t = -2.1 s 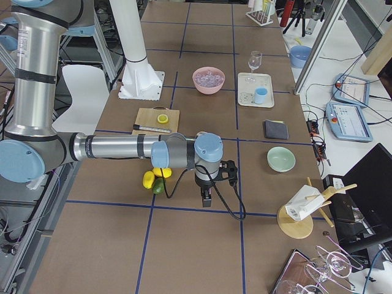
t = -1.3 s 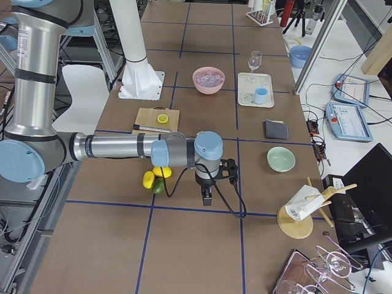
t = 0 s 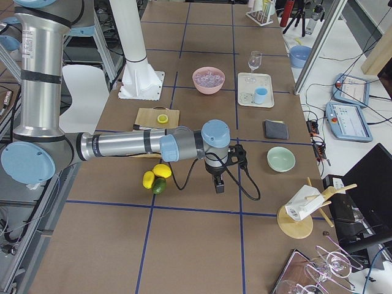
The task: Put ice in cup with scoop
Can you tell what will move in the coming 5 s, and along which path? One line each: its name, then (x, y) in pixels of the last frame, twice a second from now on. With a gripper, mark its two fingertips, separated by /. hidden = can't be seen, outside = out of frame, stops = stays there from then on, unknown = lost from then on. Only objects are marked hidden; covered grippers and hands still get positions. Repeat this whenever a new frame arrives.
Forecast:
metal scoop: hidden hidden hidden hidden (205, 140) (205, 140) (205, 140) (205, 140) (205, 138) (207, 128) (209, 118)
robot's left gripper: (240, 0)/(233, 5) (236, 20)/(226, 23) (228, 43)/(216, 46) (217, 62)/(205, 63) (216, 69)/(203, 69) stops
robot's right gripper: (213, 170)/(218, 190) (215, 165)/(219, 185) (215, 162)/(220, 182) (211, 143)/(215, 160) (205, 125)/(205, 141) (195, 119)/(193, 134) (187, 126)/(185, 138) (185, 133)/(183, 144) (182, 138)/(182, 143) (183, 135)/(182, 138) (185, 126)/(185, 129)

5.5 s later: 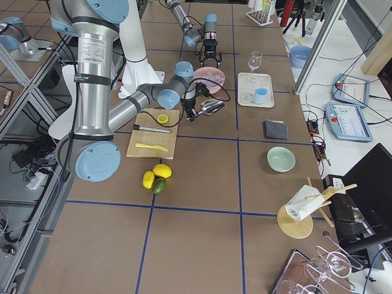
metal scoop: (210, 108) (210, 89) (208, 81) (205, 79) (203, 79) (201, 79) (200, 79) (201, 78) (201, 77) (203, 77) (205, 77)
robot's right gripper: (190, 118)/(192, 121) (192, 99)/(195, 101) (191, 82)/(194, 84) (191, 82)/(194, 83) (191, 82)/(194, 83) (189, 79)/(192, 80) (187, 77)/(190, 78) (187, 75)/(190, 76) (190, 78)/(193, 79) (192, 85)/(195, 86) (193, 89)/(196, 90)

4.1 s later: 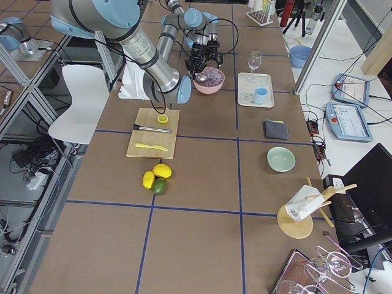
metal scoop: (201, 77) (203, 77) (205, 77) (207, 78) (212, 74) (217, 70) (225, 69) (238, 75) (246, 80) (250, 85) (251, 87)
robot's right gripper: (190, 79)/(193, 80) (192, 86)/(195, 86) (192, 89)/(195, 90) (193, 90)/(196, 91) (195, 86)/(198, 87) (197, 81)/(200, 82) (204, 78)/(206, 80) (215, 82)/(217, 84) (224, 87)/(226, 89) (228, 92)/(231, 94) (231, 93)/(234, 95)

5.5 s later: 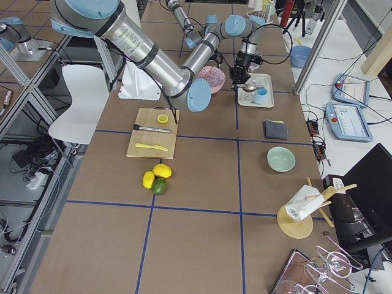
metal scoop: (252, 87) (251, 87) (251, 86) (250, 84) (251, 83) (255, 83) (247, 95) (236, 110) (224, 129) (215, 143) (209, 143)
robot's right gripper: (232, 89)/(235, 91) (234, 90)/(237, 92) (234, 87)/(236, 88) (234, 84)/(237, 86) (235, 83)/(238, 85) (236, 82)/(238, 84) (222, 93)/(223, 96) (208, 109)/(208, 112) (195, 132)/(195, 135) (189, 143)/(189, 146) (184, 142)/(184, 145)

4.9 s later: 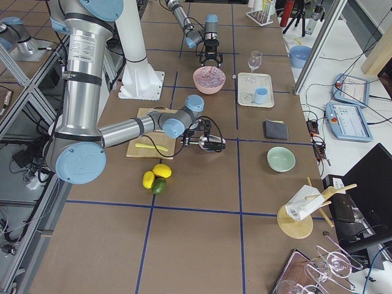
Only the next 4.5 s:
robot's left gripper: (218, 71)/(205, 71) (218, 71)/(205, 71) (218, 71)/(205, 71) (218, 71)/(205, 71) (227, 62)/(214, 63) (243, 41)/(232, 45) (248, 12)/(240, 18) outside outside outside
robot's right gripper: (185, 142)/(185, 145) (183, 141)/(183, 144) (188, 135)/(188, 147) (204, 136)/(206, 151) (216, 152)/(221, 168) (206, 174)/(211, 193) (202, 179)/(207, 199) (202, 179)/(206, 200) (201, 181)/(205, 202) (200, 188)/(203, 209)

